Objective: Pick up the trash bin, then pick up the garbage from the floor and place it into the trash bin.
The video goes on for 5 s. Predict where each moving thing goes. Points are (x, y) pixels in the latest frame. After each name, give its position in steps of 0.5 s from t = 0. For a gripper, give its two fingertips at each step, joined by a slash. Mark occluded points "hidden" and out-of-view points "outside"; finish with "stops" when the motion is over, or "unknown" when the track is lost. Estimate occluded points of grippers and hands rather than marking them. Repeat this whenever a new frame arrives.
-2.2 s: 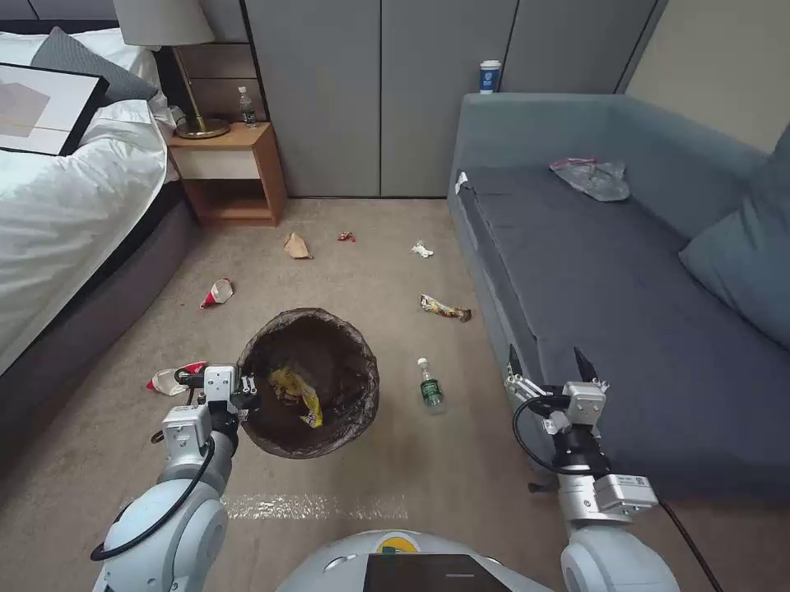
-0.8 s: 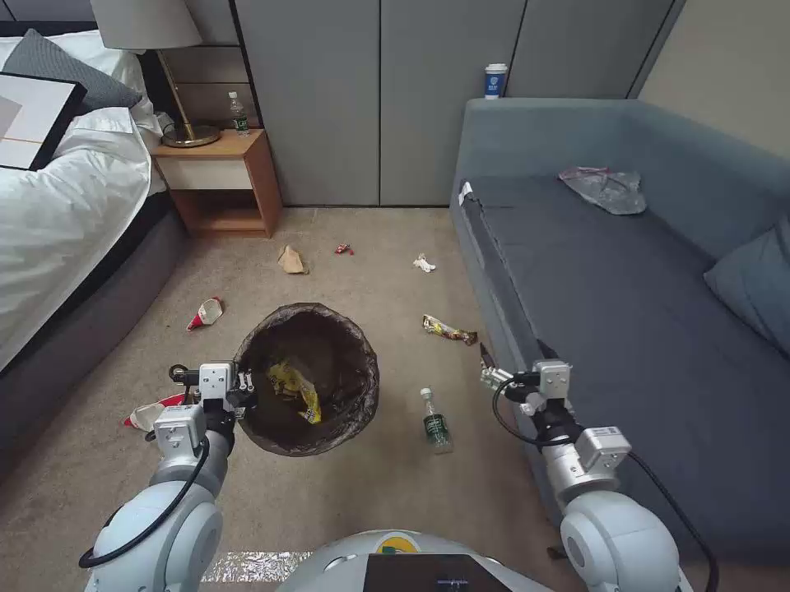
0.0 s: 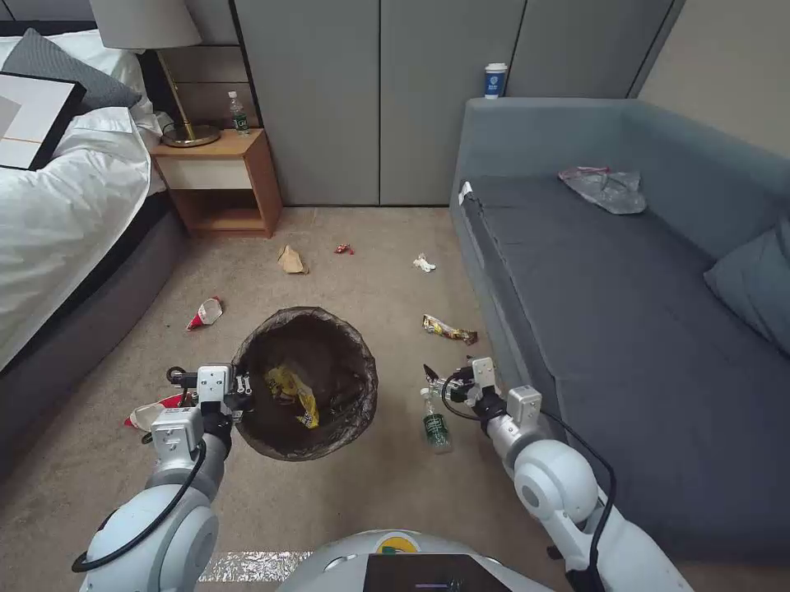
plastic bottle with green label: (434, 422) (434, 422) (434, 422) (434, 422) (434, 422) (434, 422) (434, 422) (435, 422) (437, 417) (445, 388) (446, 334)
robot's right gripper: (466, 360)/(425, 368) (463, 380)/(427, 384) (446, 391)/(411, 392) (449, 401)/(415, 402) (453, 406)/(419, 405) (452, 411)/(419, 411) (454, 423)/(421, 424) (453, 427)/(421, 428) (440, 428)/(427, 429) (448, 389)/(438, 389) (448, 333)/(437, 332)

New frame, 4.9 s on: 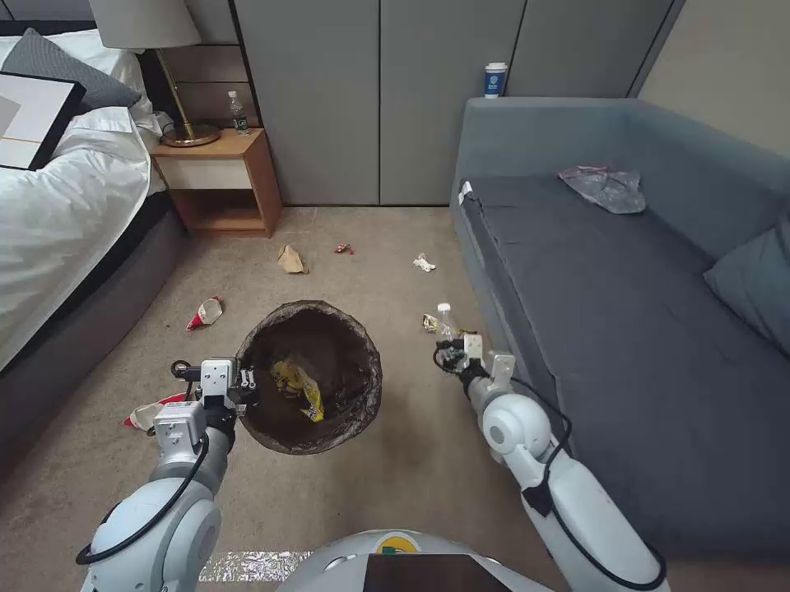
plastic bottle with green label: (449, 344) (431, 294) (387, 288) (335, 326) (323, 368) (296, 400) (294, 411) (294, 413) (294, 413) (294, 412) (301, 413)
robot's right gripper: (449, 345)/(438, 345) (427, 286)/(415, 289) (376, 289)/(365, 295) (327, 332)/(315, 340) (334, 339)/(305, 359) (342, 332)/(298, 365) (363, 283)/(318, 313) (417, 239)/(370, 259) (535, 263)/(480, 272) (586, 310)/(522, 308) (586, 318)/(523, 315)

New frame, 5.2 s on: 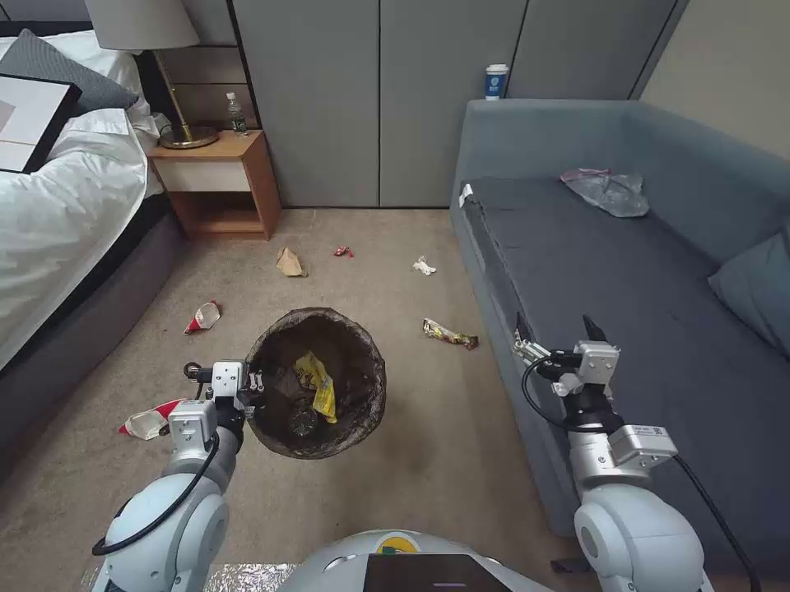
brown and yellow foil wrapper: (449, 334) (453, 340) (454, 348) (455, 357) (457, 368) (459, 381) (465, 402) (469, 423) (472, 438) stops
robot's right gripper: (584, 319)/(521, 316) (583, 322)/(521, 318) (581, 323)/(520, 319) (577, 326)/(516, 322) (577, 325)/(516, 321) (575, 326)/(515, 322) (575, 327)/(514, 323) (574, 327)/(513, 323) (570, 327)/(511, 324) (543, 313)/(491, 322) (499, 326)/(460, 345)

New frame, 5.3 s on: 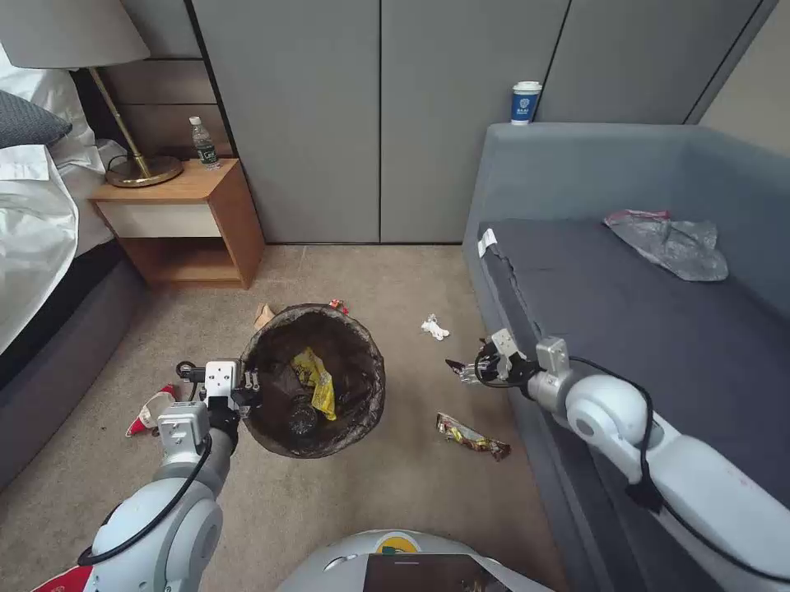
robot's right gripper: (481, 342)/(448, 361) (485, 369)/(455, 387) (479, 390)/(449, 406) (482, 407)/(452, 421) (482, 416)/(452, 430) (482, 421)/(451, 435) (483, 429)/(452, 444) (487, 431)/(455, 446) (487, 433)/(456, 447) (486, 435)/(455, 450) (482, 436)/(455, 449)

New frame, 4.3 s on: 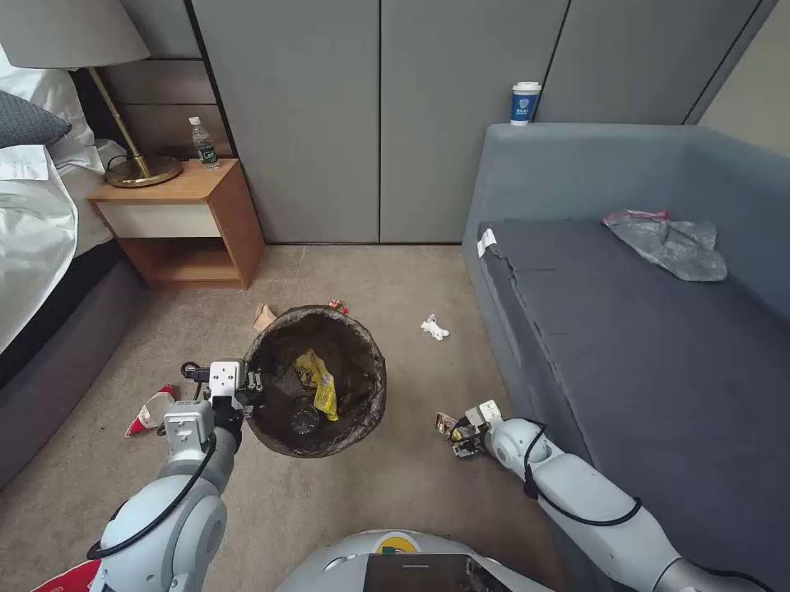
trash bin with black liner: (316, 381) (316, 381) (316, 381) (316, 381) (318, 381) (318, 381) (319, 382) (322, 387) (325, 392) stops
plastic bottle with green label: (305, 413) (305, 413) (306, 413) (306, 413) (307, 413) (308, 413) (309, 414) (311, 420) (314, 426) stops
brown and yellow foil wrapper: (472, 438) (472, 438) (472, 438) (472, 438) (471, 436) (472, 422) (467, 396) (438, 338) (410, 279) (360, 317) (331, 352)
robot's left gripper: (259, 354)/(260, 354) (258, 354)/(259, 354) (258, 353)/(260, 353) (259, 354)/(260, 354) (261, 353)/(262, 353) (261, 353)/(263, 353) (262, 353)/(263, 353) (263, 356)/(264, 356) (270, 363)/(271, 363) stops
robot's right gripper: (487, 435)/(456, 449) (484, 436)/(455, 450) (481, 438)/(456, 450) (483, 438)/(458, 450) (479, 442)/(468, 447) (471, 443)/(470, 444) (465, 397)/(465, 398) (452, 316)/(452, 316) (396, 289)/(396, 289) (348, 339)/(348, 339) (324, 370)/(324, 371)

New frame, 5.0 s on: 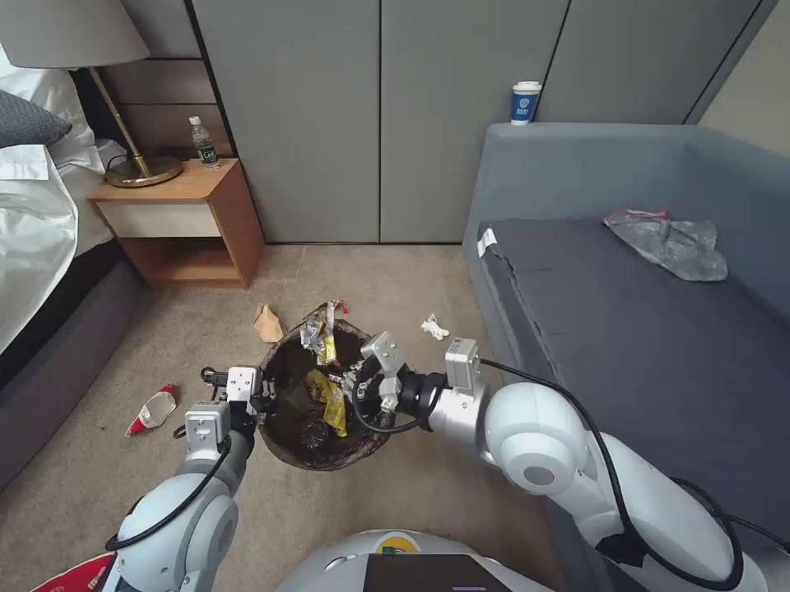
plastic bottle with green label: (315, 429) (315, 429) (316, 428) (316, 425) (315, 421) (313, 418) (307, 415) stops
brown and yellow foil wrapper: (331, 352) (305, 395) (333, 392) (333, 390) (333, 388) (331, 386) stops
robot's left gripper: (273, 364)/(274, 364) (273, 364)/(275, 364) (274, 364)/(275, 364) (273, 363)/(274, 363) (272, 359)/(273, 359) (267, 353)/(269, 353) stops
robot's right gripper: (324, 370)/(324, 371) (330, 361)/(308, 381) (344, 354)/(302, 394) (379, 289)/(334, 321) (505, 247)/(452, 263) (615, 310)/(546, 308) (606, 331)/(537, 325) (601, 332)/(533, 326) (591, 335)/(526, 330) stops

